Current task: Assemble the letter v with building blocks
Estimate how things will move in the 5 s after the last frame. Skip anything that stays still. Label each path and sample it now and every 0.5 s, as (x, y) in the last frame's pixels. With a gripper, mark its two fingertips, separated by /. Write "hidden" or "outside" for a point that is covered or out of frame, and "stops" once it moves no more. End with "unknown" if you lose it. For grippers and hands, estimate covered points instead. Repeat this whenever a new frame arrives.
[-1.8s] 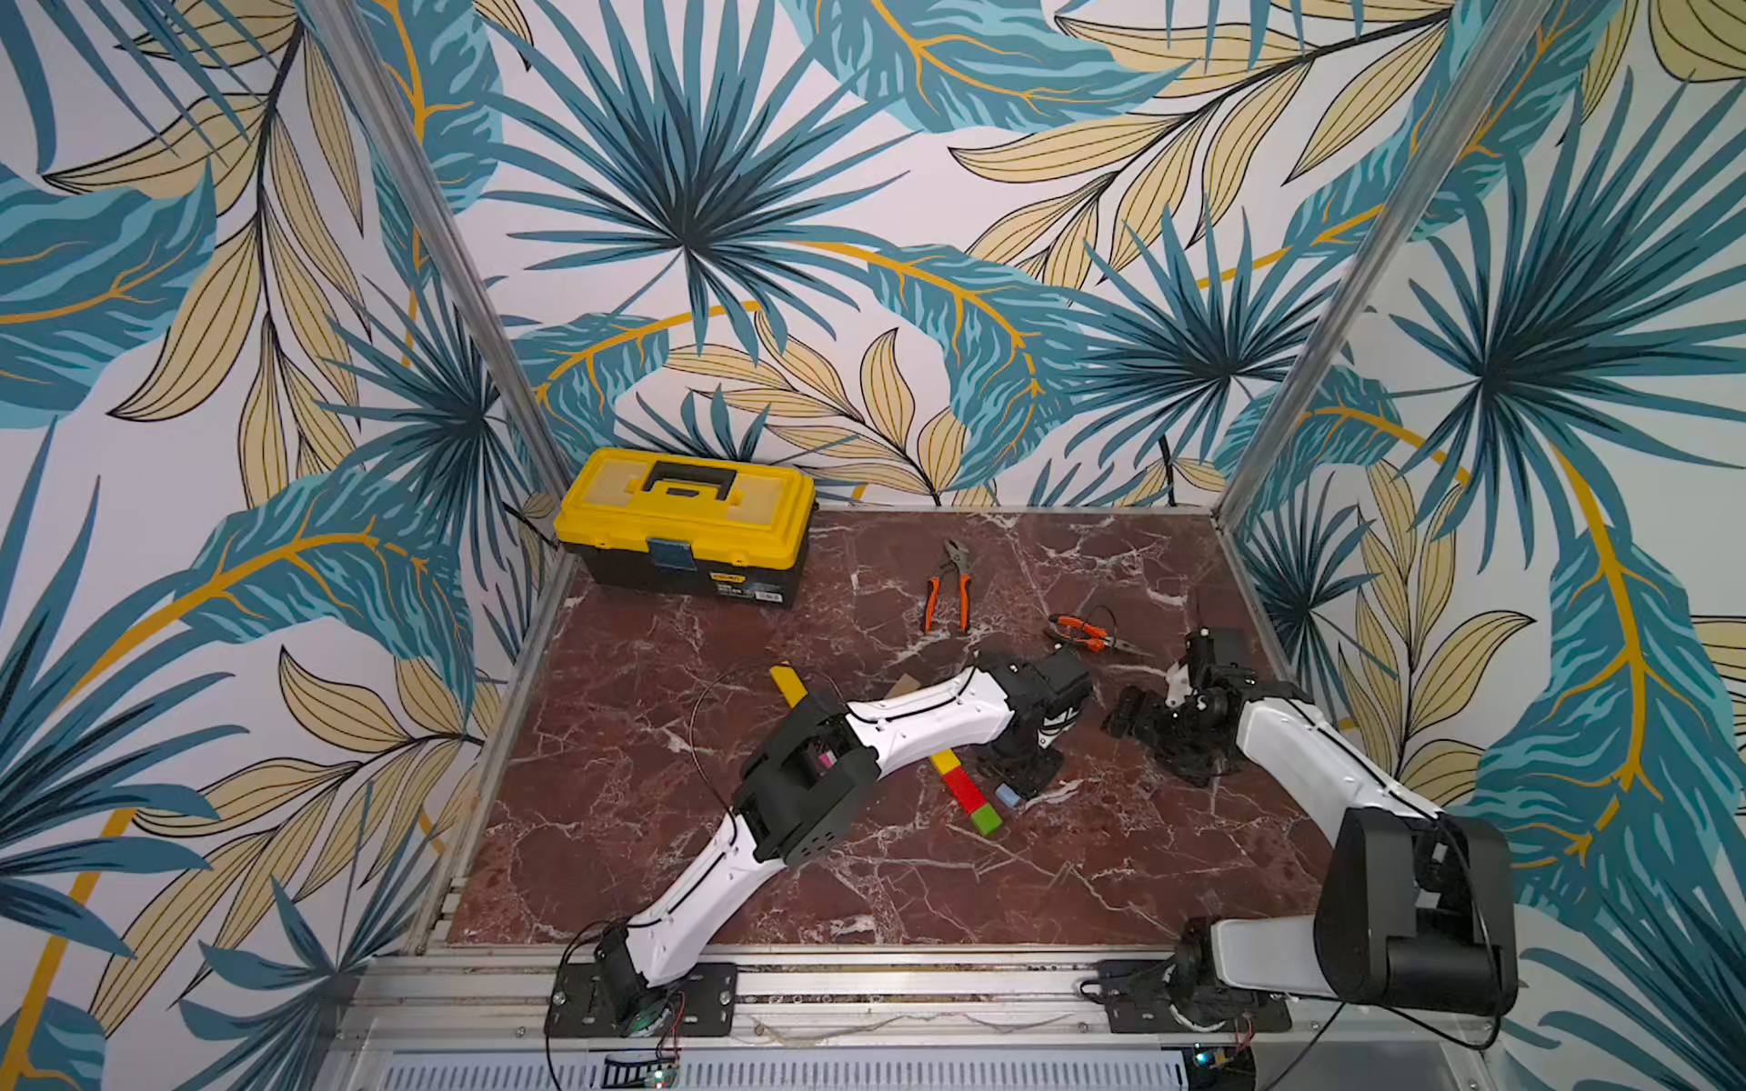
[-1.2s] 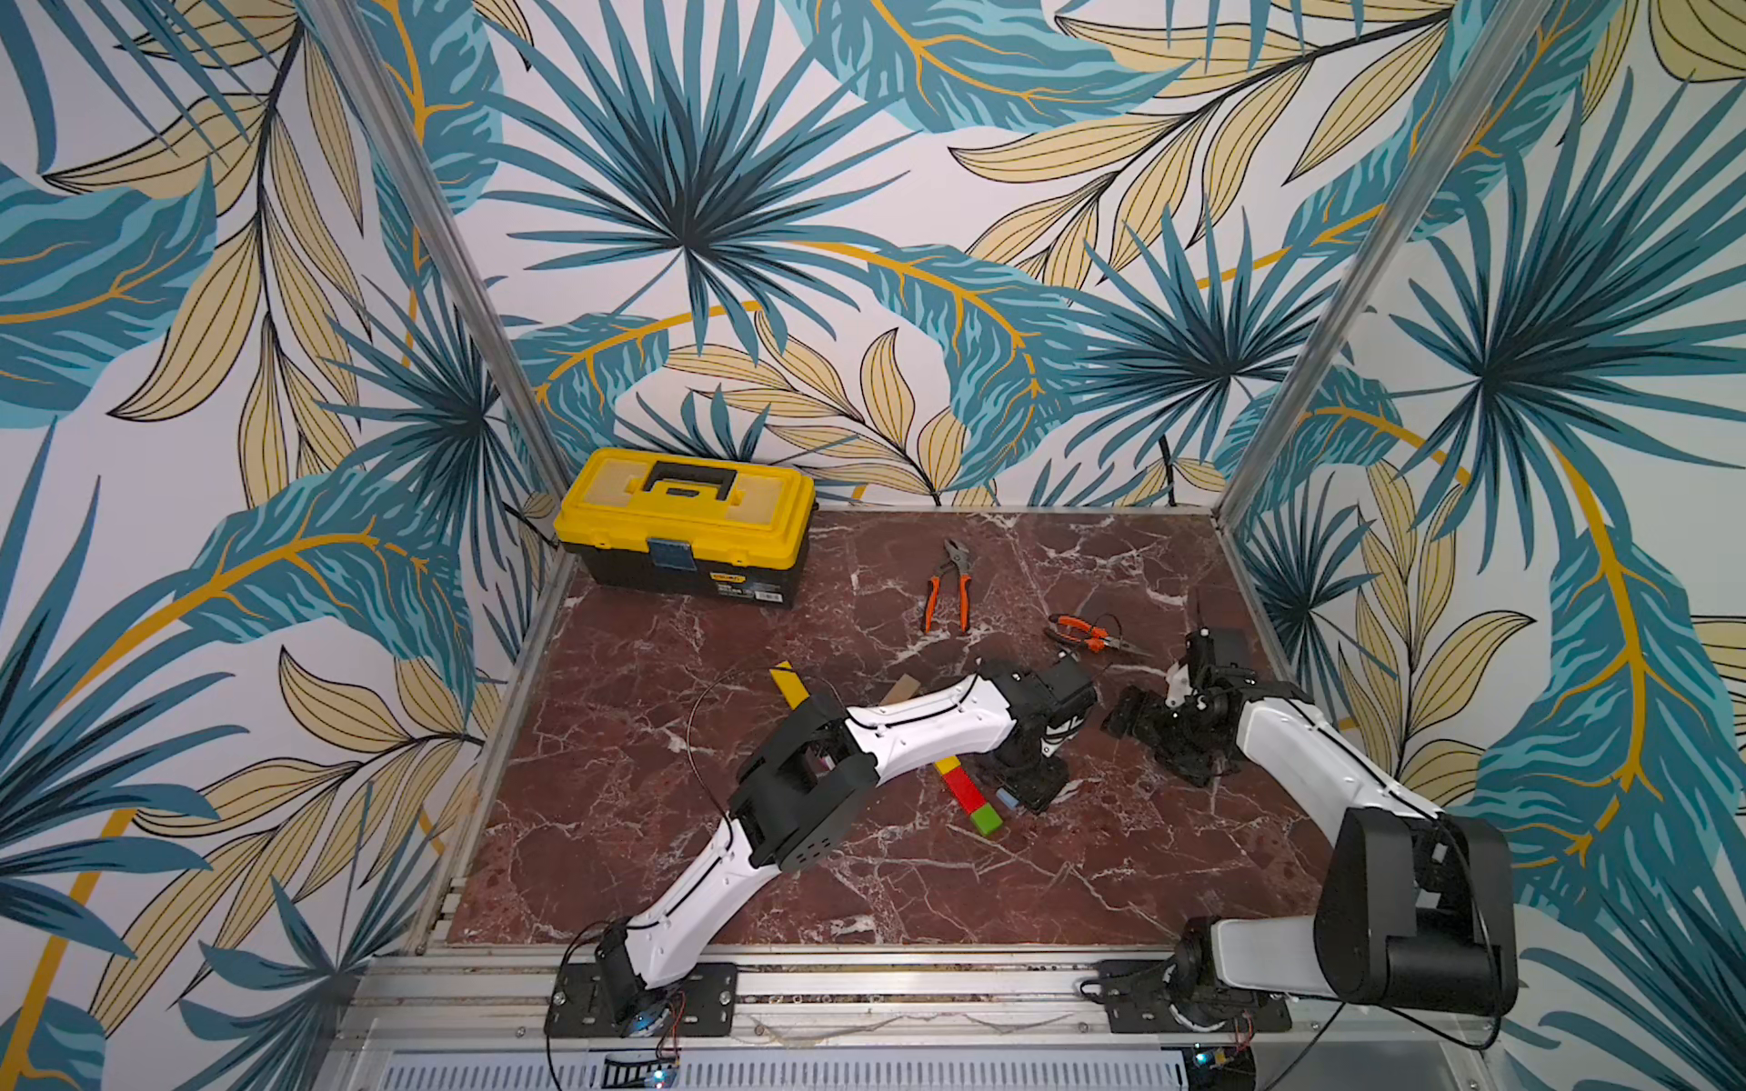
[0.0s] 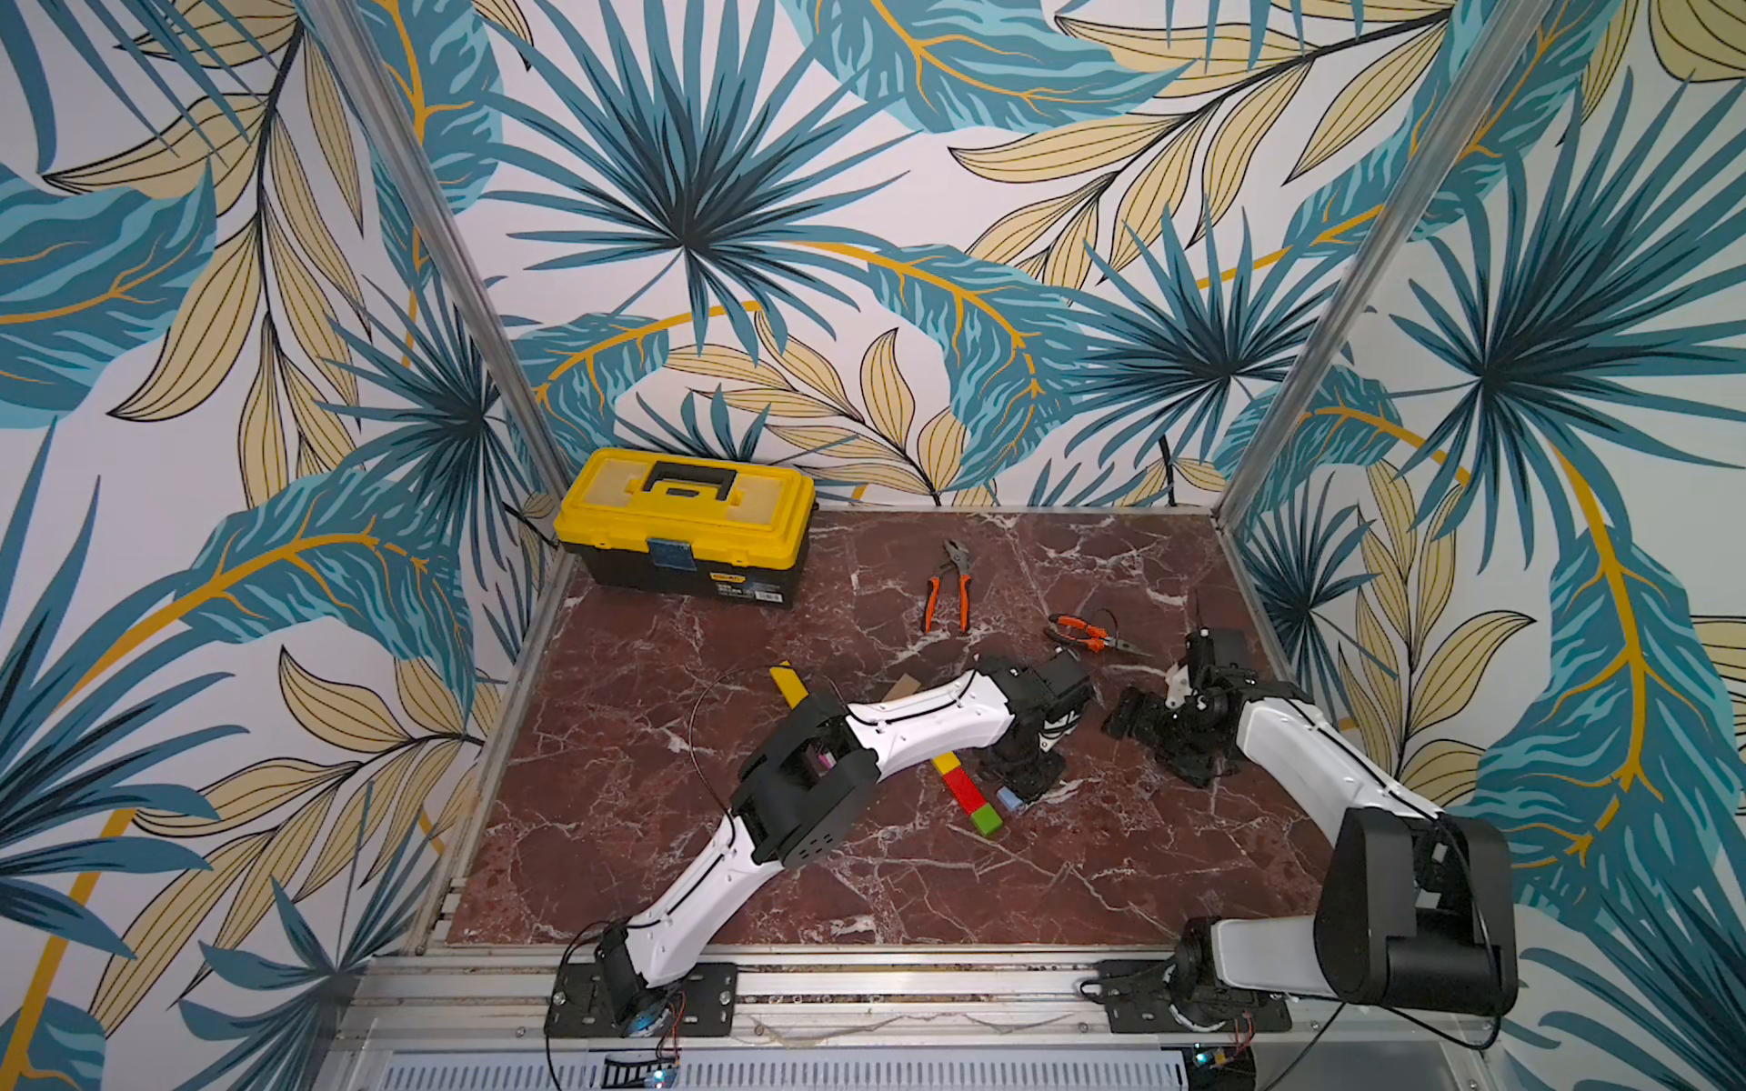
right gripper: (1105, 731)/(1127, 693) (1105, 734)/(1127, 696) (1105, 734)/(1127, 696) (1105, 734)/(1127, 696) (1105, 734)/(1127, 696) (1105, 734)/(1127, 696) (1105, 734)/(1127, 696) (1089, 738)/(1109, 700) (1069, 756)/(1089, 717) (1060, 757)/(1079, 719) (1052, 756)/(1071, 718)

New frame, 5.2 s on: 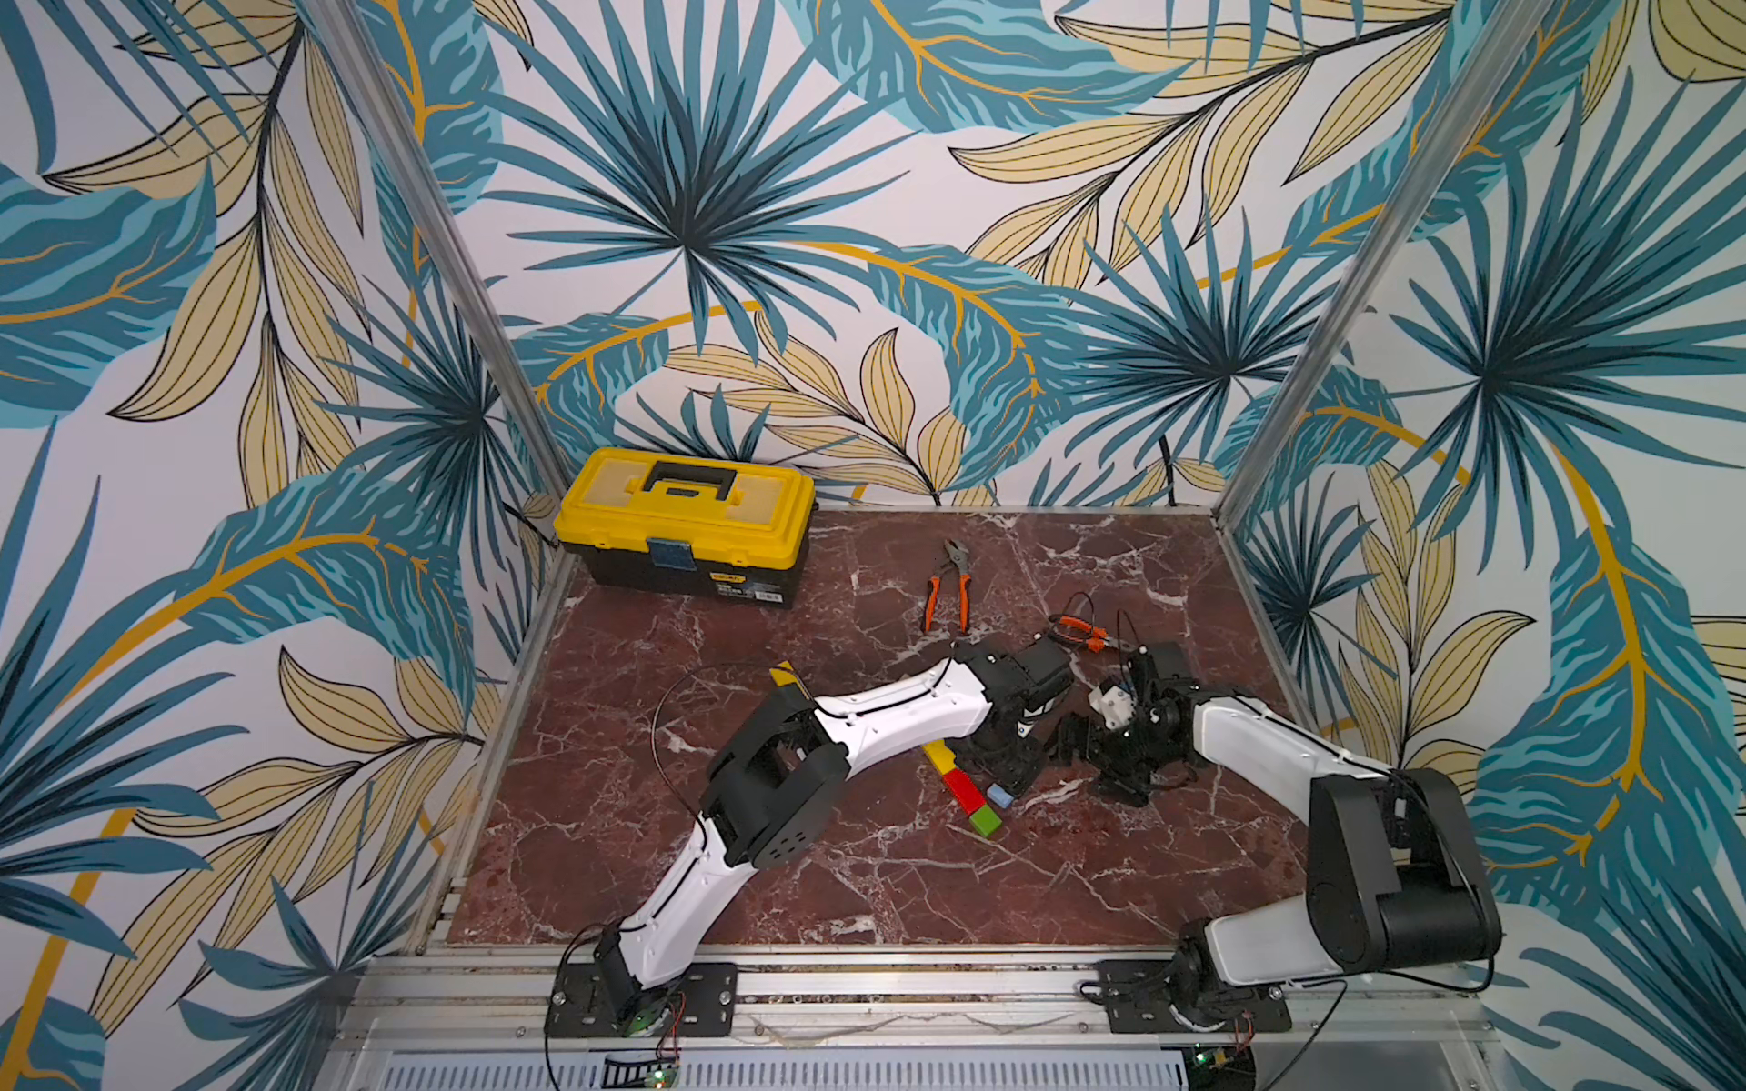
left gripper: (979, 775)/(1018, 794) (979, 772)/(1018, 791) (979, 769)/(1018, 788) (977, 757)/(1017, 777) (959, 721)/(991, 727) (914, 657)/(927, 616) (868, 649)/(876, 600) (846, 655)/(854, 603) stops
right gripper: (1050, 756)/(1069, 717) (1042, 756)/(1061, 720) (1039, 758)/(1058, 720) (1036, 763)/(1054, 724) (1026, 762)/(1039, 721) (1012, 734)/(1015, 690) (999, 750)/(996, 704) (993, 761)/(988, 717) stops

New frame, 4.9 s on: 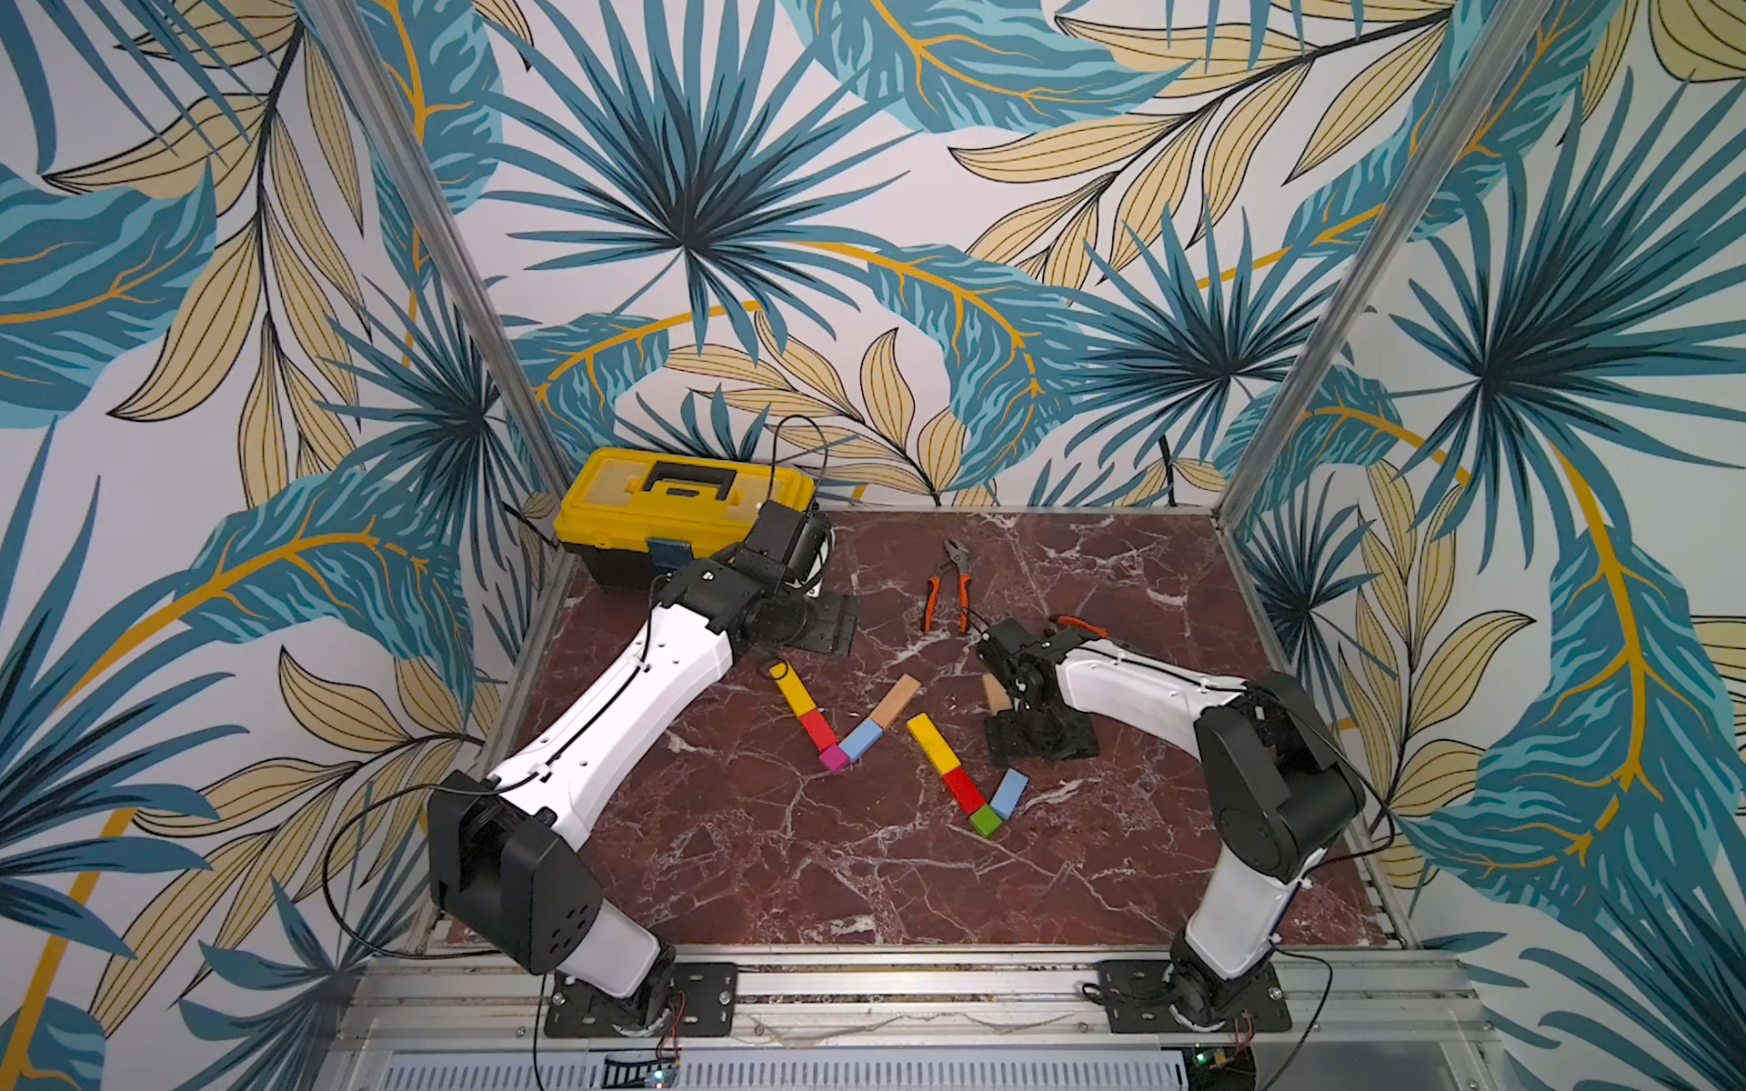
right gripper: (990, 761)/(985, 717) (995, 766)/(990, 722) (986, 764)/(984, 717) (958, 763)/(961, 717) (963, 763)/(966, 719) (982, 781)/(985, 734) (971, 823)/(977, 777) (954, 815)/(964, 768) (966, 791)/(972, 743) (983, 754)/(981, 703) (975, 720)/(971, 673)

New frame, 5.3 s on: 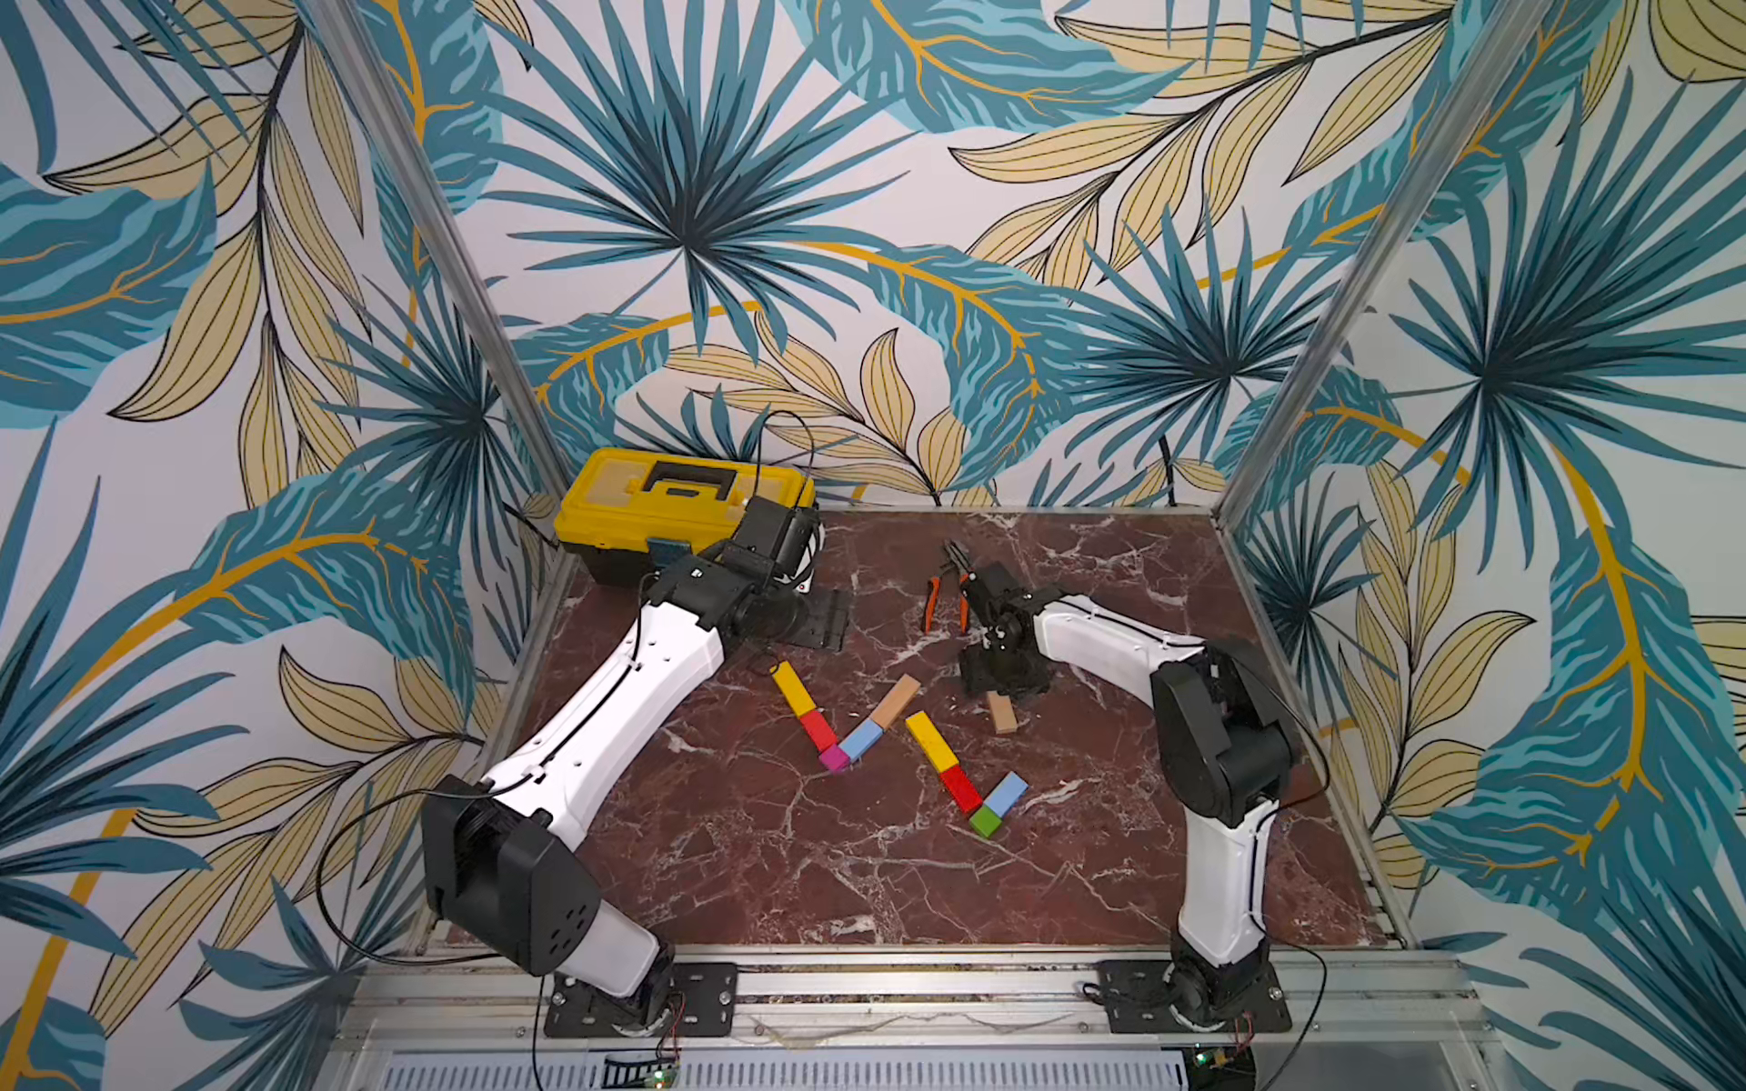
tan wooden block: (999, 704) (1012, 716) (1026, 729) (1039, 742) (1039, 744) (1039, 746) hidden hidden (1039, 747) stops
right gripper: (969, 698)/(963, 655) (984, 707)/(982, 664) (1000, 717)/(1002, 675) (1015, 726)/(1020, 685) (1017, 745)/(1024, 703) (1019, 764)/(1027, 721) (1007, 768)/(1017, 725) (1004, 746)/(1015, 704) (1011, 715)/(1022, 672) (999, 692)/(1010, 651) (1001, 699)/(1012, 658)

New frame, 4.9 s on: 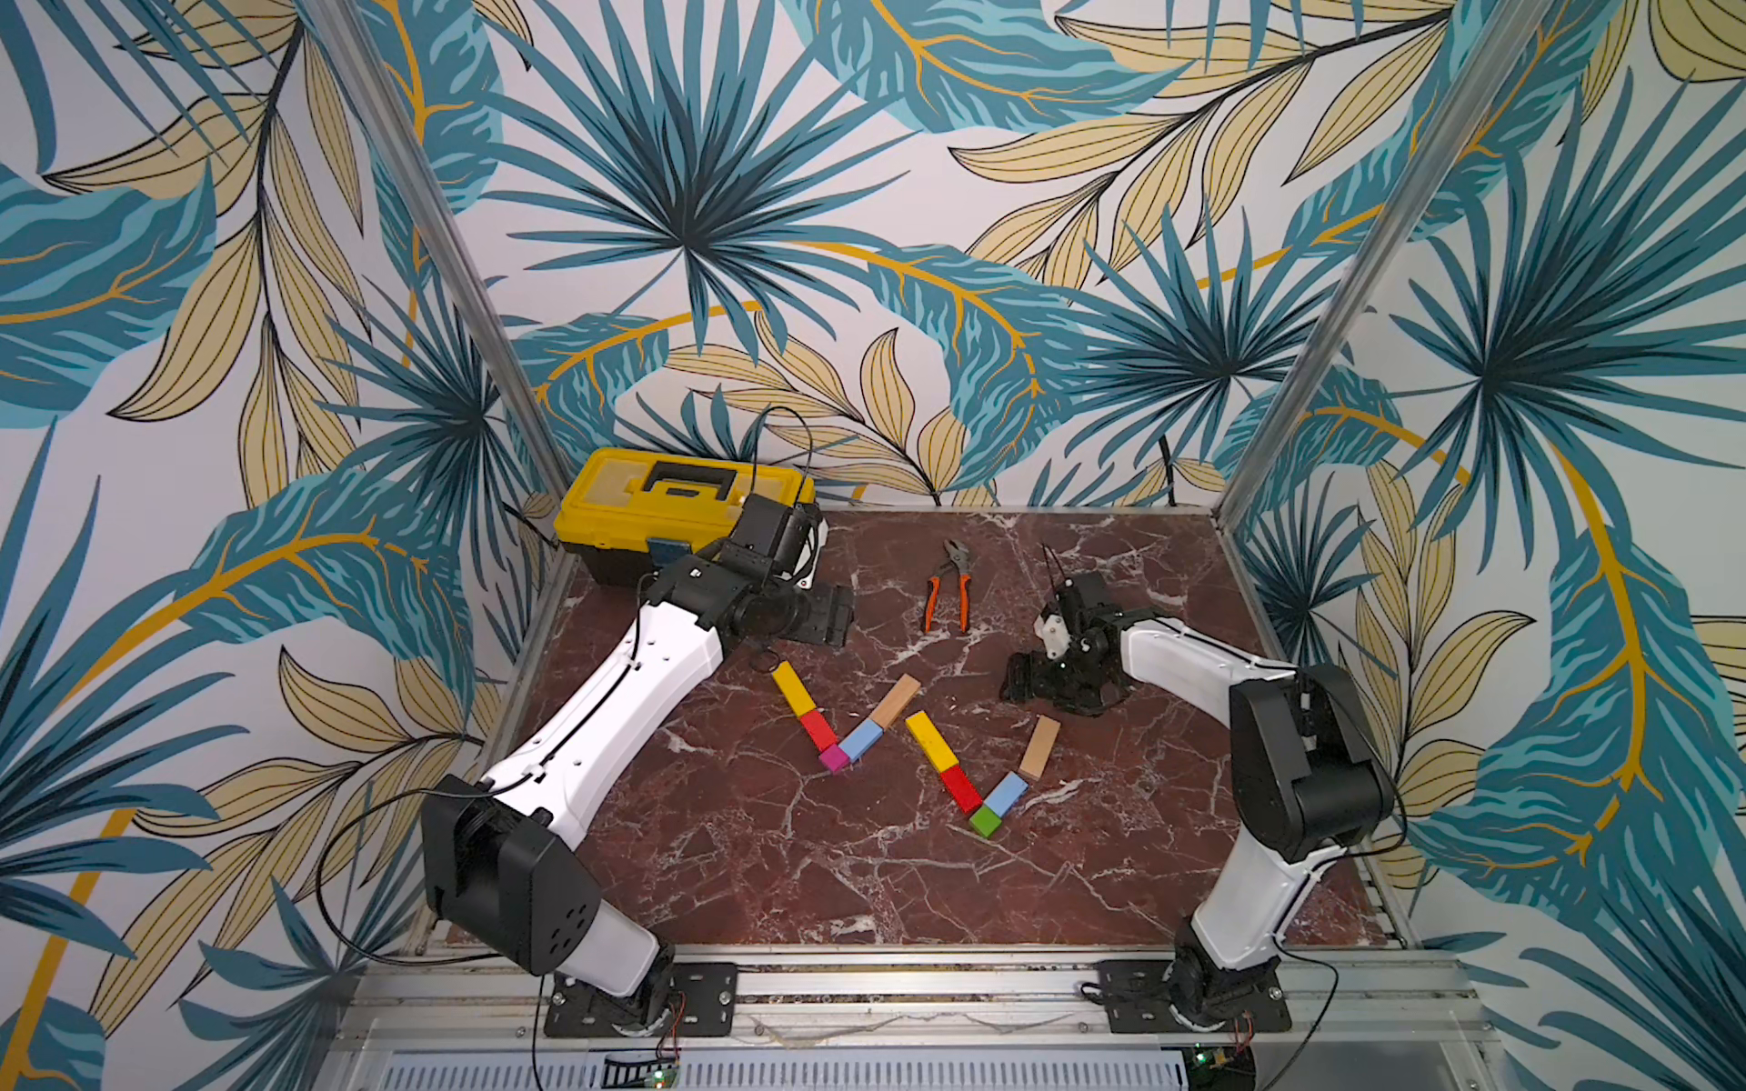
right gripper: (1001, 698)/(1012, 657) (1000, 703)/(1012, 662) (999, 708)/(1012, 667) (999, 711)/(1012, 670) (996, 707)/(1010, 666) (992, 705)/(1005, 663) (987, 709)/(999, 666) (985, 710)/(999, 668) (985, 712)/(999, 668) (984, 750)/(995, 703) (982, 813)/(988, 761)

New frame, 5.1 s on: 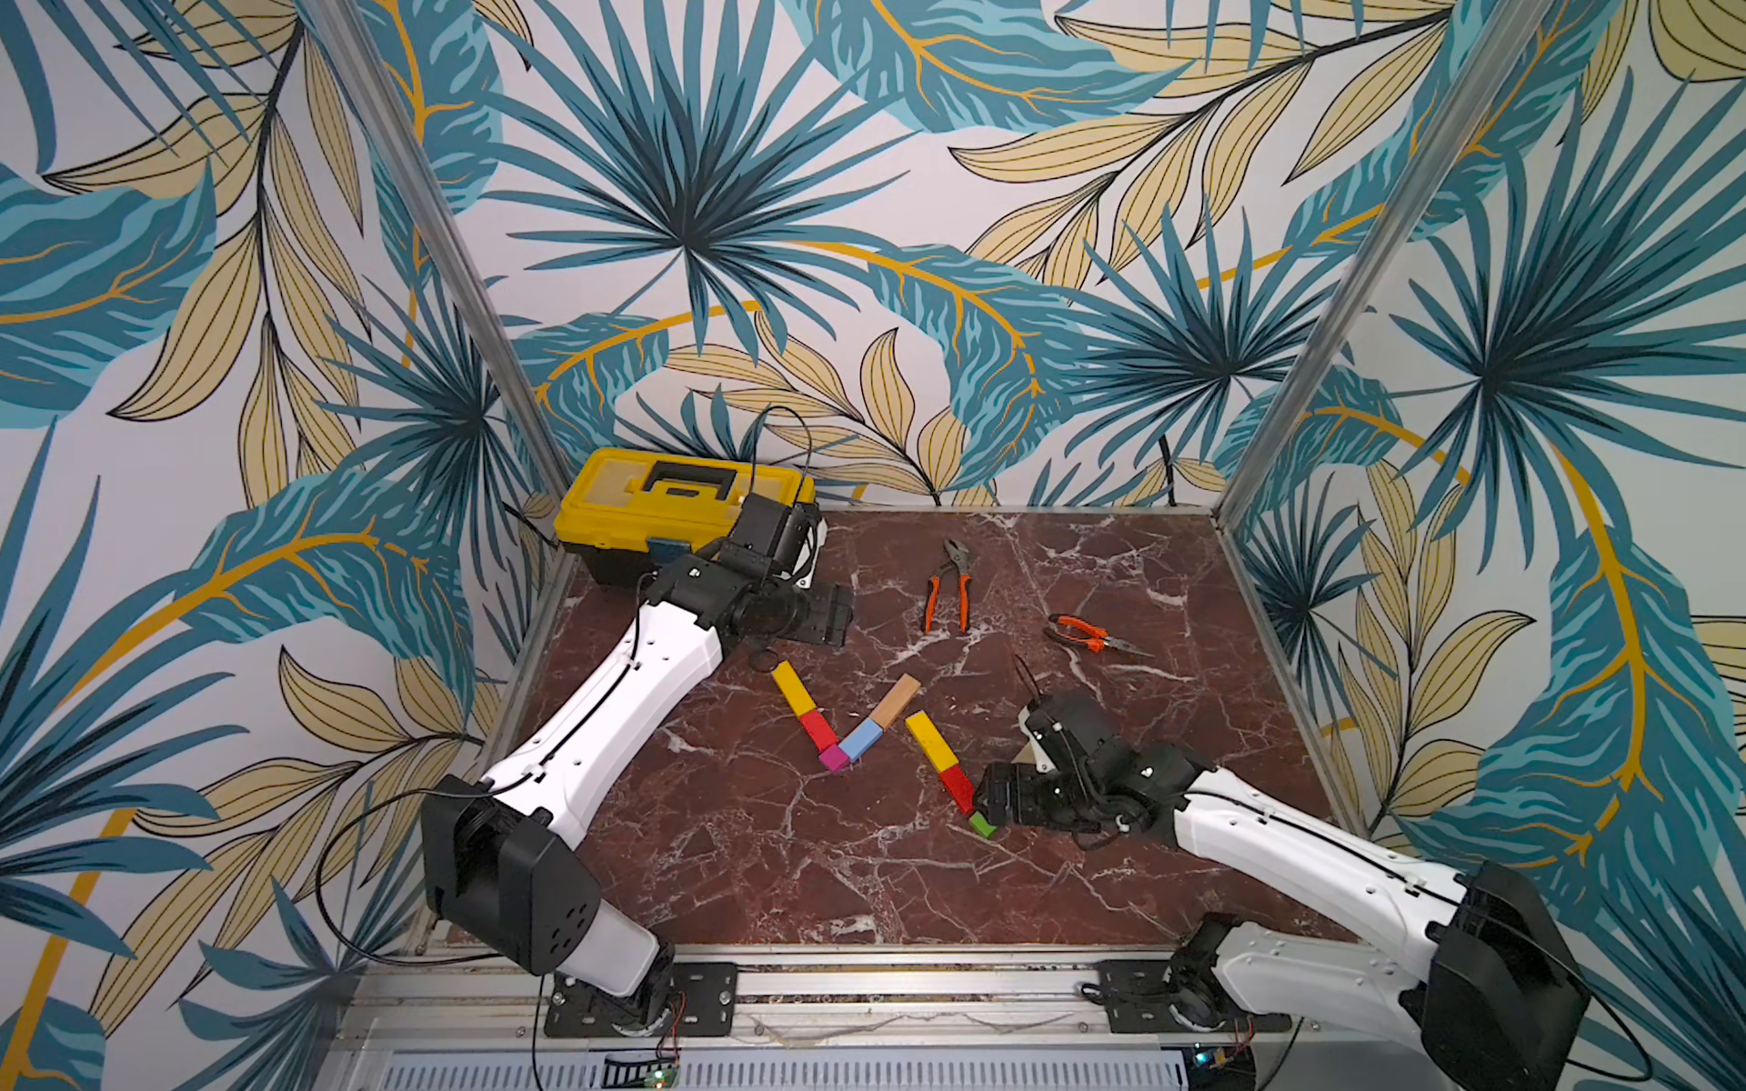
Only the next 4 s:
left gripper: (843, 646)/(851, 595) (842, 646)/(850, 593) (840, 646)/(848, 592) (838, 644)/(846, 592) (825, 641)/(830, 589) (764, 656)/(767, 614) (725, 674)/(725, 634) (704, 690)/(698, 649) (719, 696)/(714, 652)
right gripper: (982, 821)/(988, 769) (954, 835)/(962, 786) (934, 840)/(943, 791) (928, 838)/(936, 788) (981, 774)/(982, 722) (1085, 703)/(1091, 658) (1109, 691)/(1116, 648) (1099, 701)/(1105, 655) (1095, 697)/(1101, 653)

